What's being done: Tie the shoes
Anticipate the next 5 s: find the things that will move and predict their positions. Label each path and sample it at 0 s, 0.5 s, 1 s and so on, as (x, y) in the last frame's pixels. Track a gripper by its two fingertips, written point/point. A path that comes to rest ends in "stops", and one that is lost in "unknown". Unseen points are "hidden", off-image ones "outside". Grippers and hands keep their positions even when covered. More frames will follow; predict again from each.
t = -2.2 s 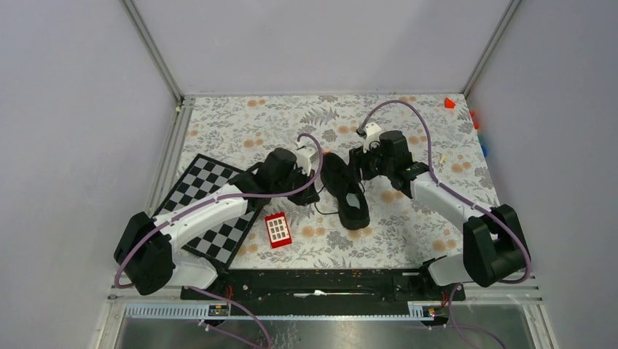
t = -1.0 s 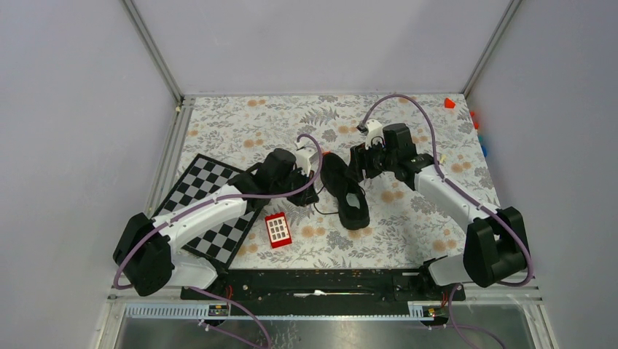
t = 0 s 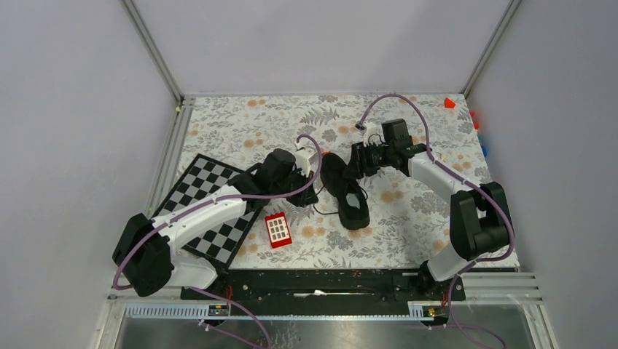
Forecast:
black shoe with laces: (346, 190) (346, 190) (346, 190) (346, 190) (346, 190) (347, 189) (351, 185) (354, 182) stops
robot's left gripper: (317, 199)/(317, 199) (317, 199)/(317, 199) (317, 199)/(317, 199) (317, 199)/(317, 199) (316, 199)/(317, 200) (317, 200)/(317, 200) (320, 203)/(320, 203) (327, 207)/(328, 208) stops
robot's right gripper: (343, 176)/(349, 173) (344, 179)/(349, 177) (347, 177)/(348, 177) (344, 176)/(347, 174) (346, 176)/(346, 176) (351, 177)/(351, 177) (361, 160)/(361, 160) (356, 159)/(358, 159) (354, 165)/(361, 165) (356, 162)/(364, 163) (366, 160)/(374, 161)

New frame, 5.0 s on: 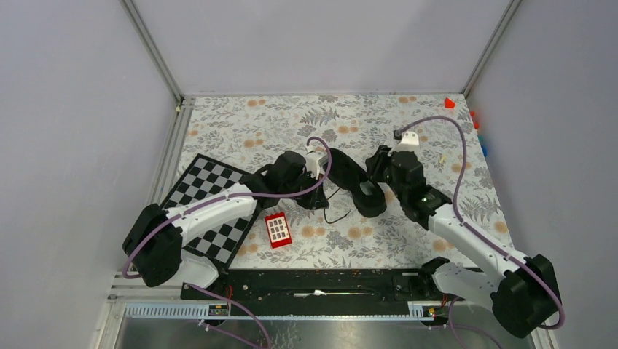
robot's right gripper: (366, 160)/(374, 161) (346, 166)/(355, 169) (344, 171)/(352, 173) (342, 156)/(349, 159) (345, 151)/(354, 154) (344, 156)/(352, 159) (345, 162)/(353, 164) (348, 166)/(356, 169) (351, 168)/(359, 170) (354, 176)/(361, 177) (356, 177)/(358, 178)

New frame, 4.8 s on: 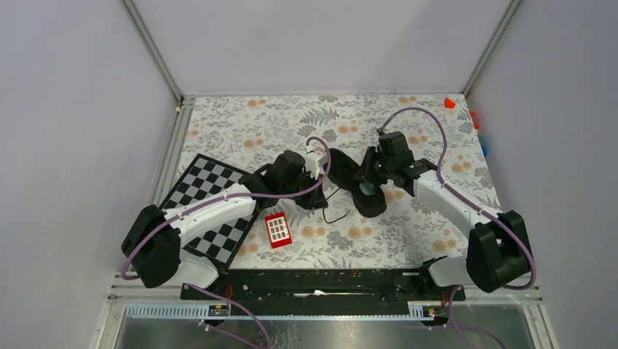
robot's right gripper: (355, 176)/(359, 177) (358, 176)/(358, 176) (355, 167)/(355, 167) (354, 169)/(354, 169) (357, 172)/(357, 172) (353, 173)/(353, 173) (346, 166)/(346, 166) (342, 161)/(342, 161) (340, 158)/(340, 158) (340, 163)/(344, 165) (343, 165)/(348, 168)

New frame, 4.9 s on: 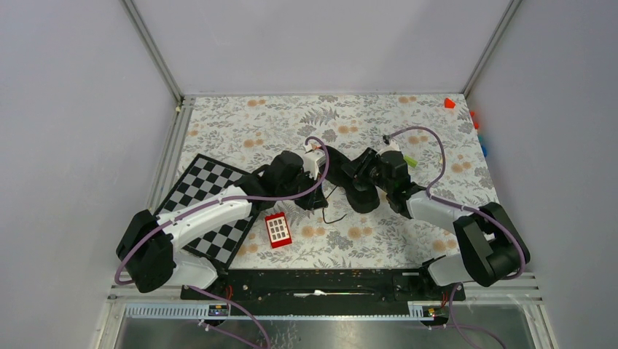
robot's right gripper: (343, 166)/(348, 168) (344, 168)/(352, 171) (350, 171)/(357, 173) (359, 158)/(364, 158) (352, 157)/(360, 156) (356, 166)/(365, 156) (351, 168)/(355, 158) (349, 169)/(353, 160) (347, 165)/(349, 161) stops

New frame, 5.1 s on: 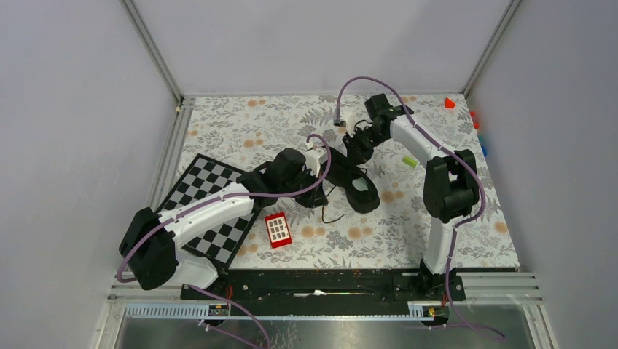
robot's left gripper: (327, 202)/(327, 202) (327, 201)/(327, 201) (328, 197)/(328, 198) (328, 187)/(329, 187) (325, 166)/(325, 166) (325, 170)/(325, 170) (327, 172)/(328, 173) (328, 172)/(328, 172) (330, 177)/(331, 177) (333, 200)/(333, 200) (329, 204)/(329, 204)

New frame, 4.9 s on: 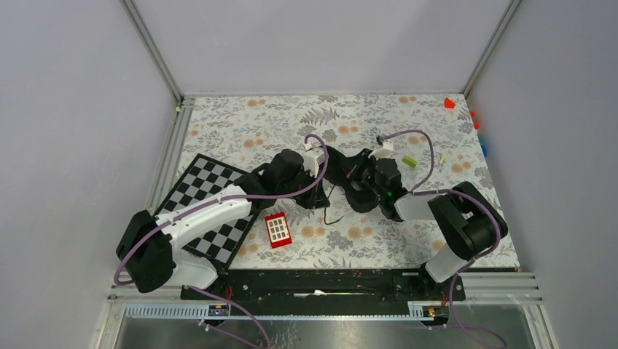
robot's right gripper: (340, 159)/(340, 159) (343, 160)/(343, 160) (346, 168)/(346, 168) (348, 167)/(348, 167) (347, 168)/(352, 166) (349, 171)/(355, 169) (343, 165)/(355, 160) (344, 167)/(359, 161) (345, 169)/(356, 165) (347, 163)/(353, 162) (345, 161)/(354, 160)

